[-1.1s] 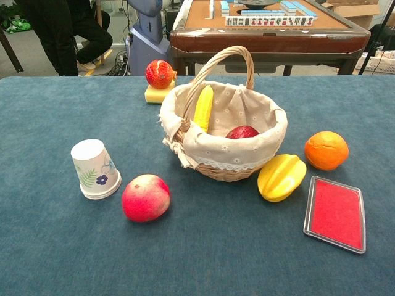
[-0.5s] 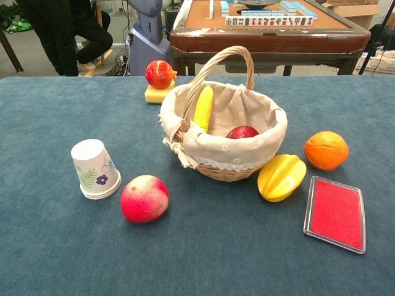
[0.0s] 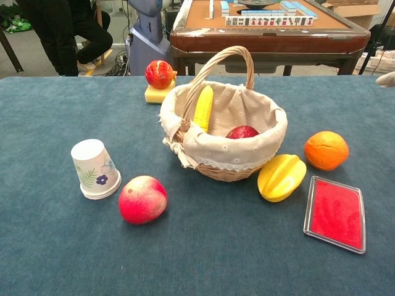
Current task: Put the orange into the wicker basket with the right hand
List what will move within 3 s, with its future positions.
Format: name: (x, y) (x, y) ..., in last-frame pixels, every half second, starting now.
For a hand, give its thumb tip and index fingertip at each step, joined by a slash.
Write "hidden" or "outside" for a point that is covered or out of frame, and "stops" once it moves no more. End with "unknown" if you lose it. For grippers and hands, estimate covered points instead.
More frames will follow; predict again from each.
orange: (326, 150) (326, 150) (327, 145) (319, 124) (296, 92) (241, 109) (214, 127)
right robot hand: (394, 147)/(376, 81) (361, 161)/(319, 104) (338, 165)/(304, 122) (323, 146)/(297, 110) (297, 115)/(272, 74) (309, 109)/(277, 47) outside

